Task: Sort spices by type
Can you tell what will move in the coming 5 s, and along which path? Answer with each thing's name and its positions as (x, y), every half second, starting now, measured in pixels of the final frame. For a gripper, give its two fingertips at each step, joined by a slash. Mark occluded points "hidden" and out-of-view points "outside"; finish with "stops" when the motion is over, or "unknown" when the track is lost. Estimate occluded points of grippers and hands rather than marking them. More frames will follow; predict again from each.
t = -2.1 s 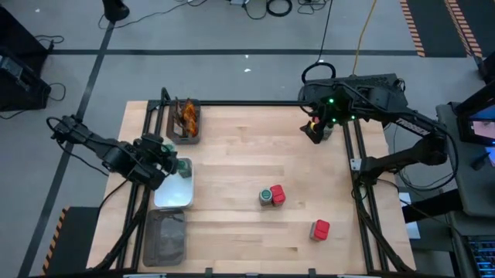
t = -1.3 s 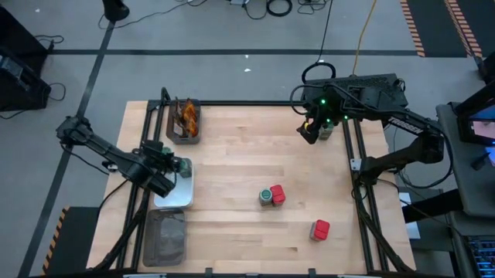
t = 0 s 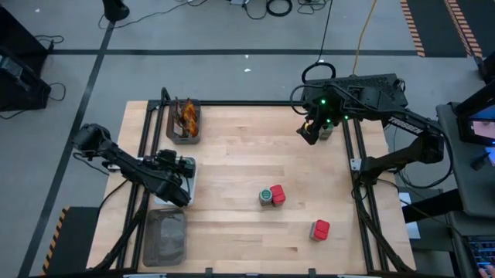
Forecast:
green-lidded spice jar: (326, 131) (326, 131) (326, 131) (326, 131) (326, 131) (326, 131) (323, 133) (309, 140) (295, 148) (277, 154) (261, 159)
robot's left gripper: (169, 154)/(181, 157) (172, 150)/(184, 153) (189, 140)/(199, 145) (214, 135)/(221, 145) (225, 129)/(232, 138) (229, 130)/(236, 137) (229, 130)/(235, 138) (230, 130)/(235, 139) (230, 130)/(235, 139) (230, 131)/(235, 140) (218, 129)/(223, 139)
robot's right gripper: (297, 131)/(306, 120) (297, 131)/(305, 120) (313, 128)/(324, 118) (318, 120)/(331, 113) (321, 127)/(334, 121) (319, 129)/(332, 123) (320, 129)/(330, 126) (312, 134)/(320, 132) (294, 145)/(302, 143) (269, 149)/(276, 145) (258, 156)/(265, 151)

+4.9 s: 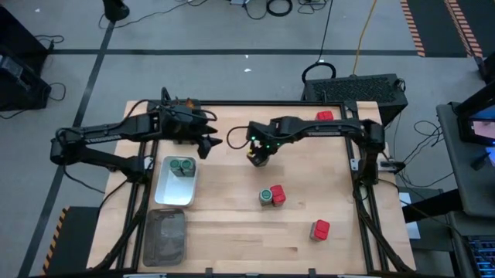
robot's left gripper: (218, 131)/(223, 141) (218, 129)/(223, 139) (218, 128)/(223, 138) (218, 128)/(223, 138) (228, 132)/(232, 142) (257, 150)/(258, 161) (262, 147)/(266, 164) (263, 151)/(267, 169) (263, 151)/(267, 168) (263, 154)/(265, 164) (262, 147)/(265, 156)
robot's right gripper: (259, 155)/(266, 150) (256, 160)/(263, 153) (253, 162)/(261, 154) (252, 150)/(260, 142) (274, 132)/(283, 124) (293, 123)/(303, 115) (297, 123)/(307, 113) (300, 118)/(309, 109) stops

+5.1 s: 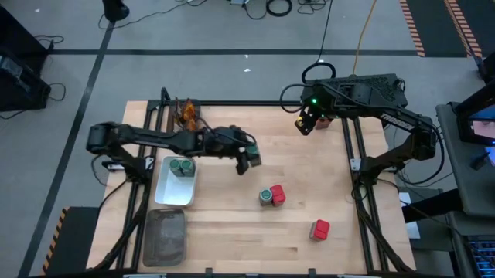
green-lidded spice jar: (253, 155) (216, 160) (183, 166) (181, 174) (180, 182) (180, 184) (181, 184) (183, 185) (183, 186) (183, 186) (182, 182)
robot's left gripper: (256, 145)/(259, 154) (208, 150)/(213, 159) (183, 159)/(190, 166) (181, 172)/(186, 181) (186, 181)/(187, 193) (184, 177)/(184, 189) (187, 179)/(186, 191) (190, 177)/(190, 188) (186, 179)/(190, 188) (181, 174)/(187, 180) (179, 175)/(188, 179)
robot's right gripper: (301, 117)/(311, 108) (295, 113)/(305, 104) (292, 111)/(302, 102) (292, 111)/(303, 102) (293, 111)/(303, 103) (294, 113)/(305, 105) stops

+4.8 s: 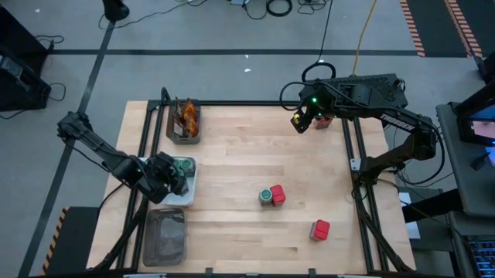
robot's left gripper: (179, 173)/(186, 178) (181, 174)/(190, 177) (181, 171)/(190, 173) (183, 173)/(194, 176) (180, 177)/(193, 181) (176, 176)/(194, 181) (189, 156)/(202, 168) (247, 169)/(250, 190) (268, 176)/(269, 198) (269, 177)/(270, 199) (273, 187)/(272, 208)
robot's right gripper: (295, 114)/(306, 106) (296, 115)/(305, 106) (296, 115)/(306, 106) (297, 115)/(306, 106) (297, 115)/(306, 106) (296, 115)/(306, 106) (295, 115)/(305, 105) (299, 121)/(308, 111) (303, 132)/(311, 120) (302, 132)/(309, 120) (300, 131)/(307, 119)

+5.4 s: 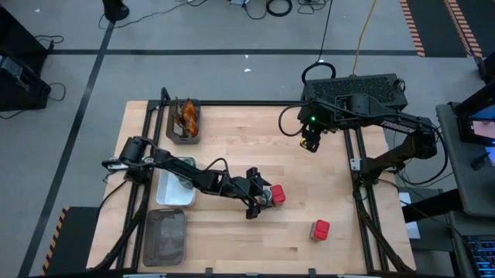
green-lidded spice jar: (265, 198) (262, 193) (250, 187) (202, 177) (174, 173) (175, 177) hidden hidden hidden hidden hidden
robot's left gripper: (272, 186)/(272, 207) (272, 189)/(272, 201) (257, 173)/(260, 184) (186, 165)/(194, 171) (168, 162)/(178, 166) (170, 166)/(180, 171) (170, 167)/(181, 171) (172, 168)/(183, 171) (171, 168)/(184, 172) (169, 168)/(184, 173) (177, 164)/(189, 171)
robot's right gripper: (303, 132)/(309, 119) (302, 132)/(308, 119) (301, 132)/(308, 119) (296, 129)/(302, 116) (296, 122)/(304, 110) (296, 121)/(304, 110) (295, 120)/(303, 109) stops

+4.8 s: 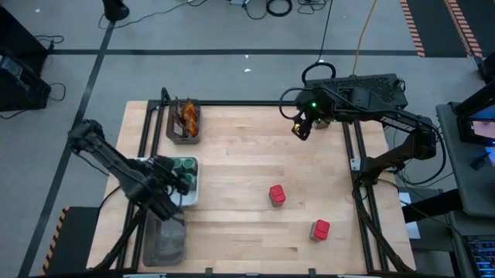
red-lidded spice jar: (277, 195) (277, 195) (277, 195) (277, 195) (277, 195) (277, 195) (277, 195) (277, 195) (273, 196) (262, 197) (224, 202)
robot's left gripper: (171, 166)/(184, 172) (204, 166)/(212, 178) (248, 171)/(244, 188) (281, 189)/(272, 202) (290, 187)/(279, 198) (284, 185)/(273, 195) (283, 189)/(271, 199) (282, 191)/(270, 200) (281, 194)/(272, 201) (270, 190)/(263, 198) (228, 196)/(220, 205)
robot's right gripper: (293, 119)/(301, 107) (287, 129)/(293, 118) (296, 161)/(306, 152) (306, 181)/(316, 173) (310, 189)/(319, 180) stops

